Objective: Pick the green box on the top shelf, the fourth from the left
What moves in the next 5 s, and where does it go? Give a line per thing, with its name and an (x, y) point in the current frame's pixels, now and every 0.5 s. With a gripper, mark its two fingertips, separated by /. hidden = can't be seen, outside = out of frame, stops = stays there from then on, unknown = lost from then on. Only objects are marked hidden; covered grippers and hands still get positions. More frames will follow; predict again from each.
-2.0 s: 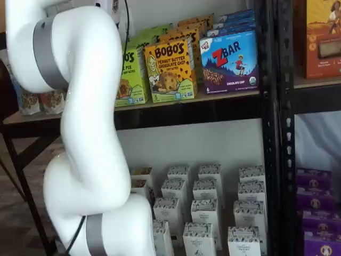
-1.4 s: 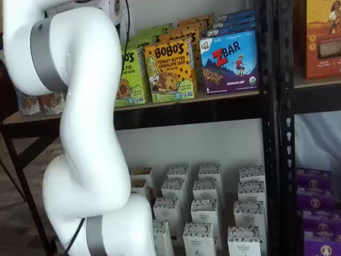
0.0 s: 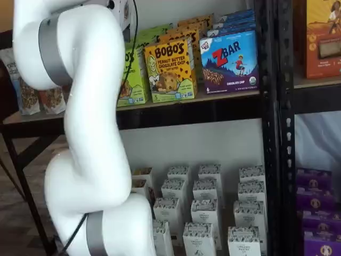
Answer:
robot gripper: (119, 61)/(127, 55) (121, 63)/(128, 58) (120, 67)/(128, 61) (120, 68)/(128, 63) (120, 69)/(128, 63) (120, 70)/(128, 64) (120, 71)/(127, 65) stops

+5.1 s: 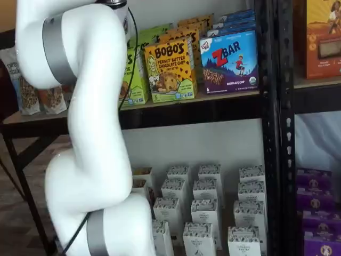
green Bobo's oat bites box: (125, 77) (125, 77) (125, 77) (125, 76) (125, 75) (125, 74) (125, 72) (124, 70) (122, 68) stops
robot gripper: (120, 72)/(126, 68) (120, 72)/(126, 68) (121, 72)/(125, 69) (121, 71)/(125, 68) (121, 70)/(126, 67) (121, 69)/(126, 66) (120, 67)/(125, 64) (119, 64)/(123, 62) (116, 62)/(121, 59) stops

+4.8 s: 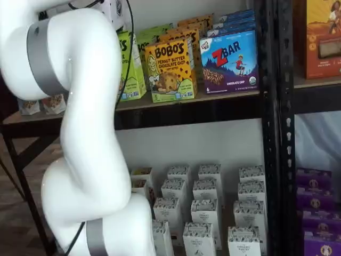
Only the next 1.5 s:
green Bobo's oat bites box: (119, 68) (121, 72) (122, 77) (124, 81)
robot gripper: (114, 60)/(118, 58) (116, 65)/(120, 62) (117, 70)/(122, 66) (119, 74)/(124, 70)

